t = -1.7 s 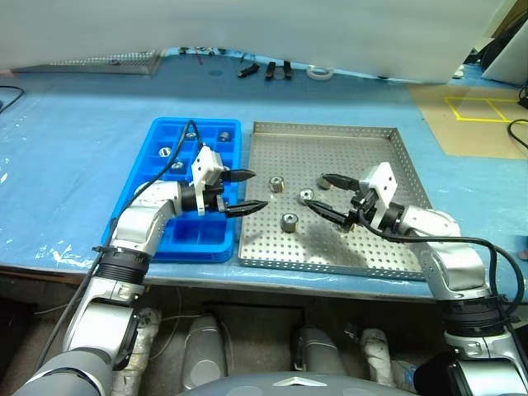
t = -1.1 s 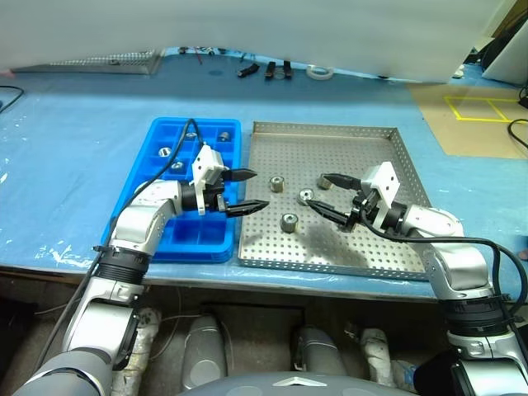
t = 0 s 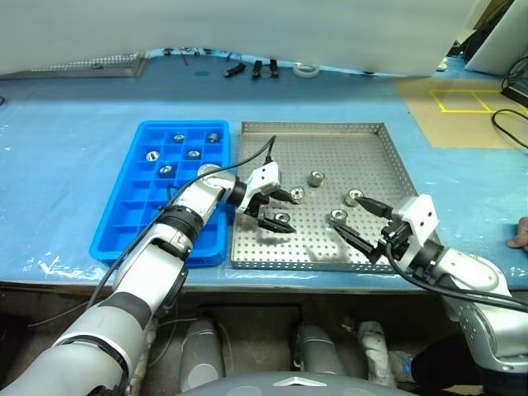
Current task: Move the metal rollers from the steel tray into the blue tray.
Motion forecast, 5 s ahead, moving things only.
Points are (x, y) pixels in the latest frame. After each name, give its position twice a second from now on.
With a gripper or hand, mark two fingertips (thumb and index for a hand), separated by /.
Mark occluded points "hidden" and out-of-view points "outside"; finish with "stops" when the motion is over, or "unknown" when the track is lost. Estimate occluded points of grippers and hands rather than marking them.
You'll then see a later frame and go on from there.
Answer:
metal roller: (281, 221) (278, 223) (276, 225) (253, 202) (202, 182) (170, 170) (177, 159) hidden hidden (143, 187) (141, 189)
metal roller: hidden hidden hidden hidden (276, 185) hidden hidden hidden (292, 185) (271, 183) (269, 183)
metal roller: (297, 195) (294, 195) (290, 195) (297, 196) (317, 199) (337, 204) (342, 206) (340, 205) (321, 200) (301, 195) (299, 195)
metal roller: (338, 218) (335, 217) (332, 217) (339, 220) (347, 224) hidden hidden hidden (363, 228) (341, 219) (339, 219)
left gripper: (295, 200)/(296, 231) (290, 210)/(289, 234) (285, 220)/(282, 237) (263, 195)/(266, 212) (205, 172)/(218, 185) (169, 162)/(186, 170) (174, 151)/(194, 158) (185, 143)/(218, 156) (256, 138)/(281, 159) (277, 160)/(294, 185) (267, 165)/(280, 186)
right gripper: (355, 198)/(332, 224) (361, 202)/(335, 225) (366, 205)/(338, 226) (325, 186)/(304, 212) (272, 159)/(262, 191) (250, 155)/(244, 189) (255, 156)/(247, 189) (270, 154)/(259, 185) (312, 157)/(292, 184) (341, 166)/(313, 187) (345, 168)/(315, 187)
human hand: (507, 243)/(524, 247) (506, 243)/(523, 247) (506, 243)/(522, 247) (507, 244)/(523, 248) outside outside outside outside outside (519, 249)/(522, 256) (517, 246)/(520, 252)

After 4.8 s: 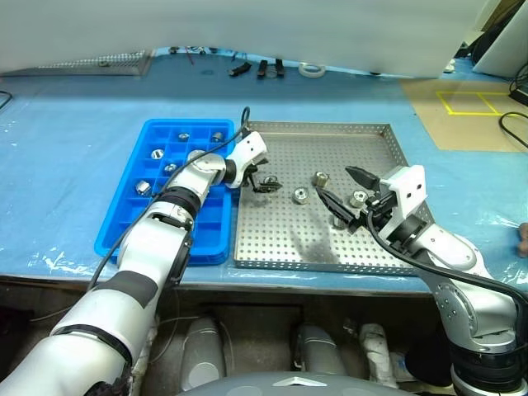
metal roller: (143, 188) (138, 190) (133, 192) (130, 194) hidden (183, 171) (204, 165) (200, 166) (202, 164) (183, 171) (151, 183)
metal roller: (271, 183) (266, 184) (262, 184) (263, 183) (224, 179) (163, 198) (152, 205) (167, 199) (177, 204) (164, 216) (137, 233)
metal roller: (300, 196) (296, 195) (292, 194) (291, 194) (308, 197) (336, 203) hidden hidden hidden (334, 202) (307, 195)
metal roller: (358, 199) (353, 197) (349, 195) (347, 195) hidden (403, 218) (424, 230) (417, 225) (419, 226) (400, 216) (366, 200)
metal roller: (320, 179) (316, 178) (311, 178) (309, 177) hidden hidden (383, 199) hidden hidden hidden (315, 175)
left gripper: (267, 162)/(282, 186) (267, 169)/(278, 187) (267, 176)/(273, 189) (269, 176)/(276, 191) (230, 169)/(239, 183) (161, 186)/(179, 196) (149, 194)/(169, 200) (164, 188)/(184, 196) (166, 181)/(194, 198) (212, 172)/(238, 192) (270, 175)/(287, 199)
right gripper: (345, 167)/(315, 186) (346, 169)/(316, 188) (347, 170)/(317, 189) (340, 164)/(311, 186) (285, 149)/(268, 178) (226, 154)/(220, 188) (226, 157)/(220, 190) (236, 153)/(228, 185) (240, 153)/(231, 185) (277, 153)/(261, 181) (327, 162)/(300, 182)
human hand: (519, 247)/(521, 254) (513, 244)/(520, 249) (507, 242)/(520, 243) (507, 242)/(521, 243) outside outside outside outside outside outside (515, 245)/(526, 247)

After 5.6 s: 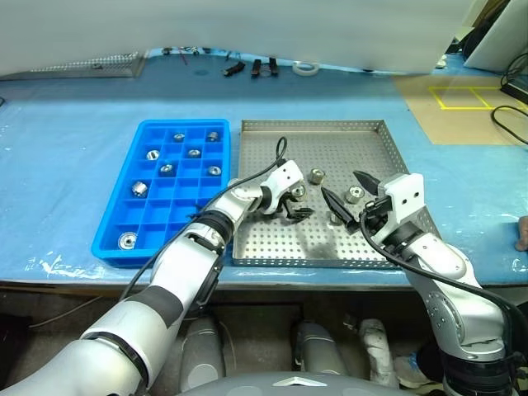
metal roller: (139, 189) (136, 191) (134, 191) hidden (177, 172) (173, 174) (158, 181) (143, 187) (134, 191) (134, 191) (139, 189)
metal roller: (298, 192) (295, 192) (286, 181) (218, 176) (184, 191) (192, 196) hidden hidden hidden hidden hidden
metal roller: (354, 195) (351, 194) (349, 192) hidden (395, 212) (390, 211) (374, 204) (359, 198) (350, 194) stops
left gripper: (301, 182)/(314, 211) (295, 183)/(305, 199) (290, 174)/(299, 188) (220, 167)/(233, 180) (180, 180)/(199, 192) (191, 179)/(210, 193) (228, 177)/(243, 198) (266, 176)/(275, 202) (288, 178)/(293, 207) (282, 181)/(290, 210) (279, 181)/(288, 209)
right gripper: (353, 172)/(322, 187) (353, 173)/(322, 189) (343, 167)/(313, 186) (276, 146)/(259, 175) (234, 149)/(225, 183) (246, 152)/(235, 184) (288, 166)/(270, 190) (330, 180)/(306, 196) (354, 190)/(327, 200) (345, 201)/(322, 213) (349, 209)/(323, 223)

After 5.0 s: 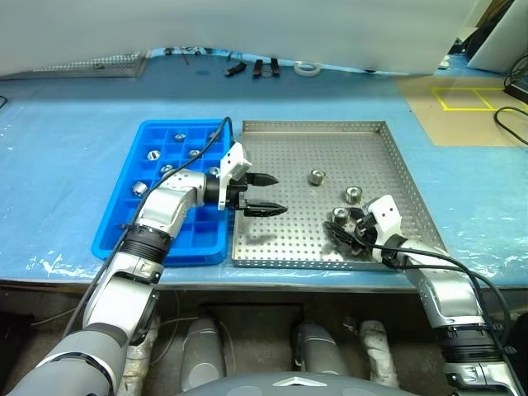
metal roller: (139, 189) (137, 190) (156, 180) (183, 170) (191, 167) (178, 170) (159, 177) hidden (142, 186) (140, 187) (149, 183)
metal roller: hidden hidden (151, 224) (165, 217) (173, 212) hidden hidden hidden hidden hidden hidden
metal roller: hidden hidden (182, 199) (196, 194) (203, 190) hidden hidden hidden hidden hidden hidden
metal roller: (340, 216) (332, 209) (258, 179) (224, 172) (229, 173) hidden hidden hidden hidden hidden hidden
metal roller: (353, 195) (356, 196) (384, 207) (398, 215) (409, 219) (395, 212) (373, 202) (361, 198) (358, 196) (356, 188) (302, 172)
metal roller: (317, 177) (314, 177) hidden (370, 192) (368, 191) (355, 187) (335, 180) (323, 177) (318, 177) (316, 177) hidden
left gripper: (279, 181)/(288, 209) (266, 185)/(275, 214) (202, 191)/(222, 215) (166, 194)/(193, 214) (169, 186)/(197, 206) (197, 177)/(220, 198) (234, 168)/(254, 191) (265, 168)/(280, 193) (274, 172)/(287, 199) (261, 179)/(273, 207) (226, 191)/(242, 217)
right gripper: (349, 209)/(323, 223) (335, 201)/(319, 213) (257, 170)/(246, 188) (224, 163)/(215, 180) (231, 157)/(218, 178) (276, 139)/(254, 161) (345, 115)/(312, 132) (370, 156)/(338, 165) (365, 186)/(342, 190) (360, 181)/(339, 186) (299, 164)/(284, 174)

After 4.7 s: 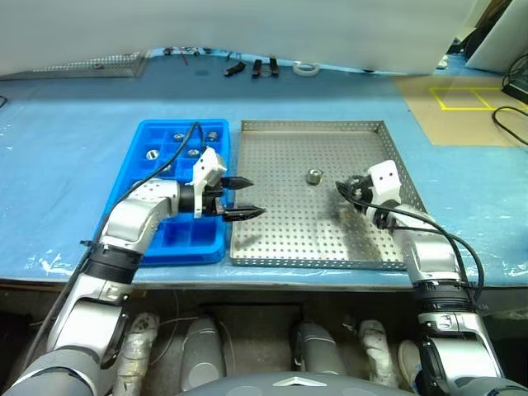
metal roller: (139, 187) (156, 180) (182, 170) (198, 165) hidden hidden hidden hidden (145, 182) (171, 173) (194, 165)
metal roller: hidden hidden (168, 214) (179, 209) hidden hidden hidden hidden hidden hidden (176, 209)
metal roller: hidden (175, 200) (195, 193) (210, 189) hidden hidden hidden hidden hidden hidden (205, 187)
metal roller: hidden (206, 182) (227, 178) hidden hidden hidden hidden hidden hidden hidden (238, 174)
metal roller: (354, 183) (267, 165) (228, 191) (226, 213) (213, 221) (197, 225) (188, 227) (188, 227) (186, 228) (206, 221) (224, 215)
metal roller: (314, 177) hidden (363, 189) (375, 194) (359, 189) (335, 180) (321, 175) (320, 174) (311, 163) (273, 176) (245, 183)
left gripper: (254, 183)/(266, 211) (207, 196)/(226, 222) (173, 215)/(197, 239) (167, 214)/(194, 237) (195, 200)/(218, 224) (229, 184)/(246, 210) (249, 175)/(262, 203) (246, 178)/(259, 205) (241, 179)/(254, 207) (211, 200)/(229, 226) (186, 215)/(209, 240)
right gripper: (357, 177)/(336, 182) (261, 156)/(249, 169) (219, 183)/(215, 201) (216, 190)/(212, 219) (247, 176)/(238, 200) (286, 159)/(270, 173) (309, 155)/(295, 165) (312, 156)/(299, 166) (310, 152)/(295, 161) (268, 166)/(257, 179) (238, 176)/(229, 191)

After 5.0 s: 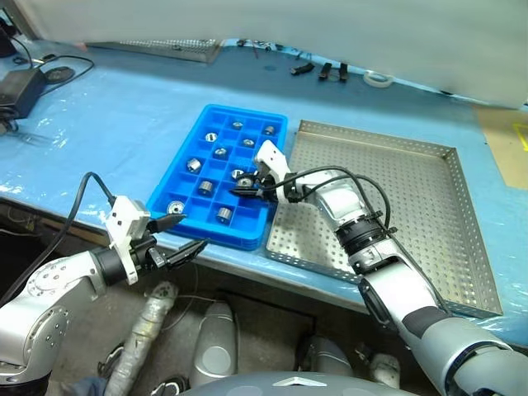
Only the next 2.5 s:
metal roller: (194, 165) (175, 172) (156, 179) (143, 184) stops
metal roller: (224, 215) (210, 220) (195, 225) (184, 229) stops
left gripper: (186, 215)/(209, 240) (214, 201)/(232, 227) (242, 186)/(256, 213) (261, 174)/(272, 200) (257, 174)/(269, 200) (252, 174)/(266, 199)
right gripper: (238, 176)/(229, 191) (284, 175)/(267, 187) (329, 175)/(304, 184) (365, 178)/(334, 185) (361, 178)/(331, 184) (357, 177)/(328, 183)

